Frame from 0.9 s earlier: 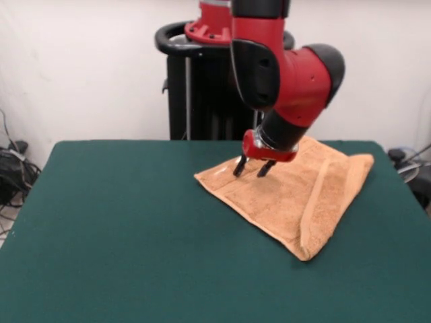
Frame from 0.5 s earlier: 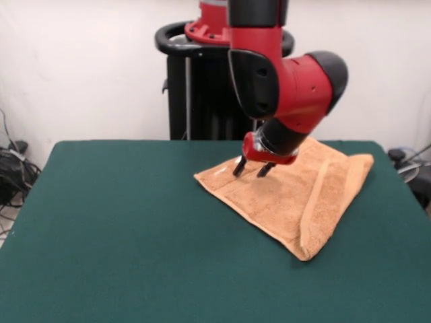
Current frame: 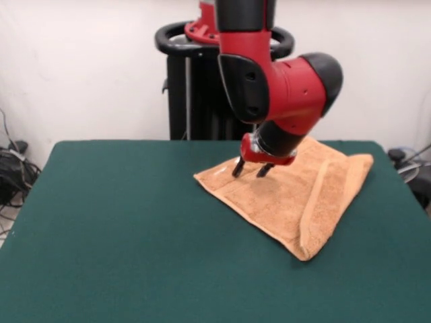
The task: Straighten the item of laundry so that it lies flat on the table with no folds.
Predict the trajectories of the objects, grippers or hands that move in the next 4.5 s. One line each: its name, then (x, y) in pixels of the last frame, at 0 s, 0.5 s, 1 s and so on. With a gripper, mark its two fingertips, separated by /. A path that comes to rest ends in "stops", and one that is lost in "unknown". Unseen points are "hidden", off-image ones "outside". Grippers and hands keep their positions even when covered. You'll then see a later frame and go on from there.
orange towel: (294, 187) (293, 187) (288, 189) (249, 197) (174, 206) (143, 208) (136, 208) (138, 206) (160, 204) (185, 201)
gripper: (258, 175)/(241, 175) (256, 176)/(242, 177) (253, 177)/(243, 179) (211, 189)/(205, 191) (114, 202)/(107, 203) (90, 204)/(82, 204) (88, 202)/(77, 200) (97, 197)/(77, 192) (145, 188)/(126, 188) (175, 182)/(156, 185)

